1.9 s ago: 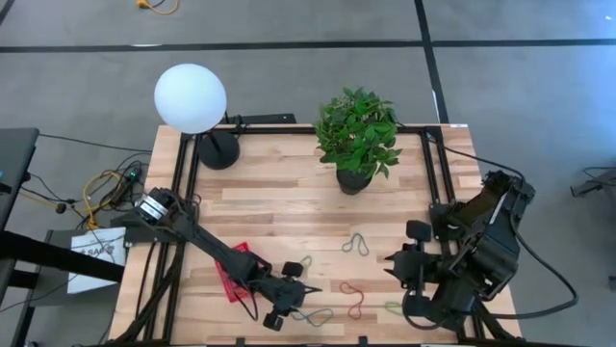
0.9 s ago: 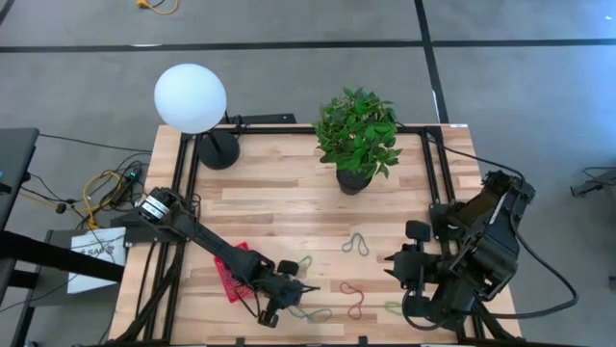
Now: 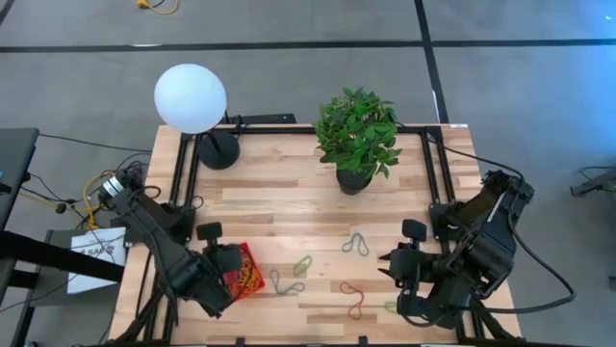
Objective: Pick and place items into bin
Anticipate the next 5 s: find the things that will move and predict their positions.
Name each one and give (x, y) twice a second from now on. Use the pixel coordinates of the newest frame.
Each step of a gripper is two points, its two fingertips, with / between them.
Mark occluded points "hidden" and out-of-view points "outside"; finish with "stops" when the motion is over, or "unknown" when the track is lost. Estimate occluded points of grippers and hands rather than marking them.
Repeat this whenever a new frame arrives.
robot's left gripper: (229, 254)/(229, 254) (234, 248)/(234, 249) (242, 250)/(243, 257) (265, 256)/(266, 263) (280, 254)/(282, 261) (300, 257)/(302, 264) (304, 262)/(305, 268) (302, 258)/(302, 259) (277, 237)/(277, 237) (240, 248)/(240, 248) (241, 248)/(241, 250)
robot's right gripper: (378, 268)/(379, 259) (373, 260)/(374, 251) (370, 255)/(372, 247) (369, 256)/(371, 248) (358, 258)/(360, 249) (355, 248)/(357, 239) stops

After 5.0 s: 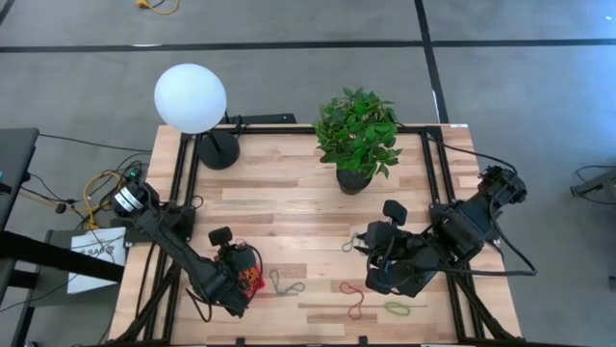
green rubber band: (397, 308) (397, 308) (397, 308) (397, 308) (397, 308) (397, 308) hidden hidden (356, 309) (301, 284) (253, 271)
robot's left gripper: (241, 248)/(241, 250) (243, 249)/(245, 255) (257, 242)/(260, 248) (260, 237)/(263, 243) (260, 238)/(263, 244) (260, 238)/(263, 244) (261, 238)/(264, 244) (263, 236)/(265, 242) (269, 233)/(272, 240) (256, 218)/(259, 224) (249, 210)/(252, 217)
robot's right gripper: (355, 247)/(357, 239) (350, 245)/(352, 237) (340, 237)/(343, 230) (350, 237)/(353, 230) (379, 227)/(382, 221) (402, 311)/(403, 304) (401, 308)/(403, 301) (401, 309)/(403, 303) (382, 304)/(382, 304) (303, 273)/(303, 272) (257, 260)/(257, 260)

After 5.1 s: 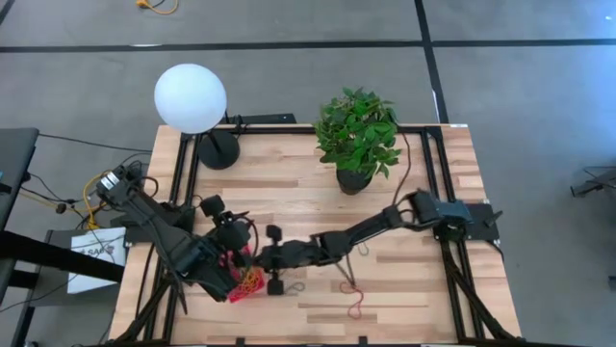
grey rubber band: (356, 244) (356, 244) (356, 244) (356, 244) (356, 244) hidden hidden hidden (304, 253) (274, 274) (241, 293)
robot's left gripper: (249, 211)/(253, 218) (248, 213)/(252, 220) (248, 215)/(251, 222) (247, 216)/(250, 223) (253, 236)/(257, 242) (261, 245)/(264, 251) (261, 245)/(264, 251) (261, 245)/(264, 251) (261, 244)/(264, 251) (248, 217)/(253, 223) (236, 207)/(241, 212)
robot's right gripper: (249, 264)/(249, 264) (244, 274)/(244, 269) (276, 278)/(276, 273) (344, 262)/(344, 257) (364, 243)/(366, 239) (356, 238)/(358, 234) (356, 234)/(358, 231) (353, 229)/(355, 225) (337, 242)/(337, 241) (280, 272)/(280, 272) (239, 291)/(239, 291)

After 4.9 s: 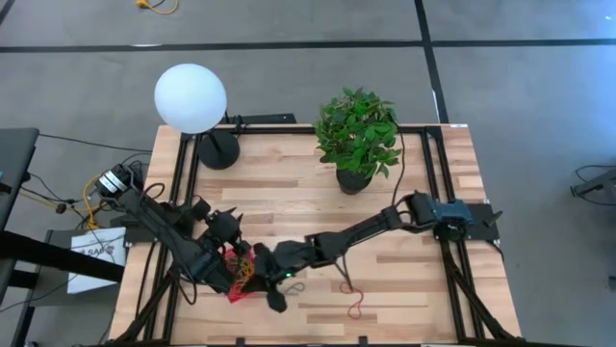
grey rubber band: (241, 293) hidden (248, 280) hidden (245, 292) (245, 300) (245, 305) (245, 305) hidden hidden hidden
robot's left gripper: (237, 207)/(242, 212) (235, 206)/(240, 211) (234, 207)/(240, 212) (235, 207)/(240, 212) (235, 207)/(240, 212) (226, 215)/(230, 220) (225, 216)/(229, 221) (257, 268)/(257, 275) (259, 301)/(259, 309) (255, 309)/(252, 317) (256, 307)/(253, 314)
robot's right gripper: (243, 290)/(243, 290) (236, 284)/(236, 284) (250, 283)/(250, 283) (262, 271)/(262, 271) (238, 279)/(238, 279) (241, 283)/(241, 280) (255, 279)/(254, 273) (330, 262)/(330, 255) (363, 259)/(365, 254) stops

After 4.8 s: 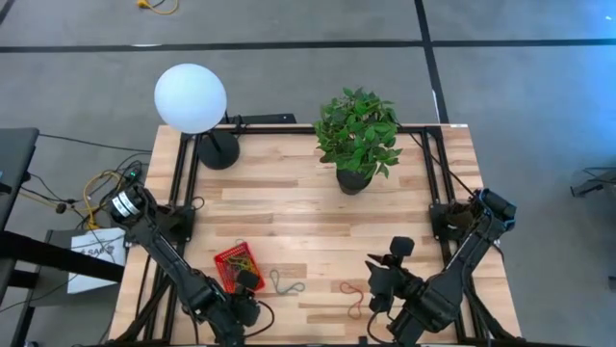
red plastic basket: (239, 270) (239, 267) (239, 265) (240, 264) (240, 264) (240, 264) (240, 262) (240, 256) stops
green rubber band: (240, 262) (240, 259) (240, 257) (240, 256) (240, 256) (240, 256) (240, 254) (240, 249) (240, 247) (240, 247) hidden
green rubber band: (244, 267) (244, 264) (244, 263) (244, 262) (244, 262) (244, 262) (244, 260) (244, 254) (244, 252) (244, 252) hidden
robot's left gripper: (257, 306)/(254, 313) (254, 305)/(251, 312) (260, 306)/(255, 312) (255, 331)/(254, 339) (253, 316)/(256, 322) (249, 310)/(253, 315) (247, 299)/(251, 304) (248, 288)/(252, 293) (253, 290)/(254, 291) (251, 266)/(251, 266) (240, 242)/(241, 242)
robot's right gripper: (366, 260)/(368, 255) (367, 260)/(368, 254) (367, 260)/(368, 254) (366, 260)/(368, 255) (366, 261)/(367, 256) (363, 256)/(364, 250) (360, 250)/(362, 245) stops

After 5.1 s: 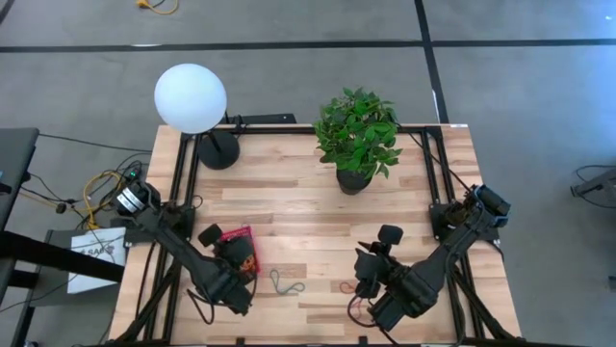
robot's left gripper: (236, 242)/(238, 244) (235, 239)/(240, 245) (255, 244)/(259, 250) (255, 241)/(260, 247) (284, 260)/(286, 268) (289, 261)/(292, 268) (293, 273)/(295, 280) (289, 263)/(291, 270) (265, 261)/(269, 267) stops
robot's right gripper: (357, 247)/(359, 242) (348, 236)/(351, 231) (326, 284)/(325, 277) (306, 281)/(305, 270) (346, 290)/(347, 281) (353, 291)/(354, 283) (350, 284)/(350, 284) (325, 271)/(325, 271) (337, 281)/(337, 279) (336, 284)/(338, 274) (337, 289)/(338, 279)

